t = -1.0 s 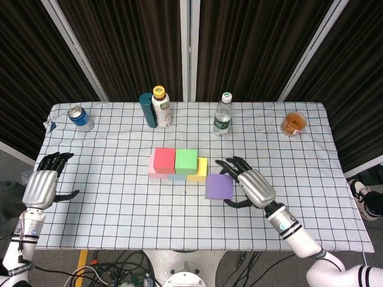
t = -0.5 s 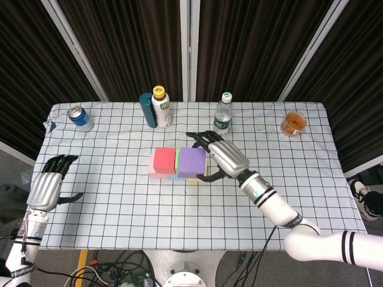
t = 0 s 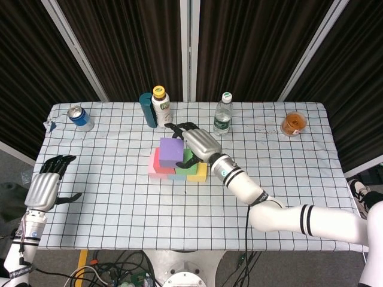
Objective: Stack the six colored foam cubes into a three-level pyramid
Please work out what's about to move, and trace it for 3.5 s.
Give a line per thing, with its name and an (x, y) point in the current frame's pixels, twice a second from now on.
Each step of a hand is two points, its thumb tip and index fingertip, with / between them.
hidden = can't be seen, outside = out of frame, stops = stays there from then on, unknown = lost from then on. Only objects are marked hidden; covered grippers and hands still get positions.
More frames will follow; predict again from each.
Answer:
left robot hand: (81, 194)/(76, 157) (81, 194)/(75, 156) (81, 194)/(75, 157) (82, 194)/(76, 158) (82, 194)/(76, 158) (81, 194)/(75, 157) (71, 193)/(63, 157) (61, 192)/(50, 157)
right robot hand: (177, 164)/(165, 125) (176, 162)/(165, 124) (176, 163)/(164, 126) (177, 164)/(165, 126) (177, 164)/(165, 127) (179, 166)/(166, 129) (201, 162)/(193, 122) (223, 157)/(219, 114)

